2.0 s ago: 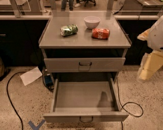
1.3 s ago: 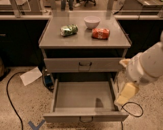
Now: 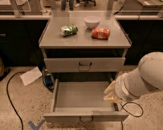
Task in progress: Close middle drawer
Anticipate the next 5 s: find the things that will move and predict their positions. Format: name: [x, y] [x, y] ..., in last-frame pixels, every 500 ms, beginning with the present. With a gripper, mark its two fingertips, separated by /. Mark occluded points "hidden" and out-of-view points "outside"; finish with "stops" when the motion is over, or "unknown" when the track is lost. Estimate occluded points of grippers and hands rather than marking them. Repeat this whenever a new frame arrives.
gray drawer with black handle: [85, 99] [85, 99] [85, 99] [85, 99] [85, 99] [85, 99] [85, 99] [85, 99] [85, 99] [85, 97] [85, 95]
robot gripper: [105, 92]/[104, 99] [104, 100]/[104, 102] [101, 109]/[101, 111] [98, 115]/[98, 117] [98, 117]/[98, 120] [97, 120]/[97, 122] [97, 124]/[97, 126] [97, 128]/[97, 129] [95, 126]/[95, 128] [91, 123]/[91, 125] [90, 121]/[90, 123]

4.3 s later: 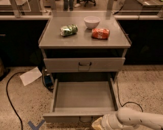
gray drawer with black handle: [85, 99] [85, 95] [85, 93] [85, 91] [84, 89] [84, 86] [84, 83] [84, 83] [84, 82] [84, 80] [84, 77]
robot gripper: [92, 124]/[92, 126] [90, 121]/[90, 123] [91, 117]/[91, 119] [93, 113]/[93, 115] [93, 111]/[93, 113] [93, 106]/[93, 108] [92, 100]/[92, 101] [93, 99]/[93, 101] [93, 99]/[93, 100] [93, 97]/[93, 99] [93, 94]/[93, 96]

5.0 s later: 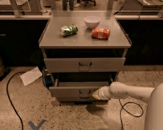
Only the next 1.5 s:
gray drawer with black handle: [84, 77] [84, 74] [84, 74] [83, 73]
robot gripper: [93, 94]/[93, 96] [93, 90]/[93, 91] [93, 88]/[93, 90] [92, 87]/[92, 88]

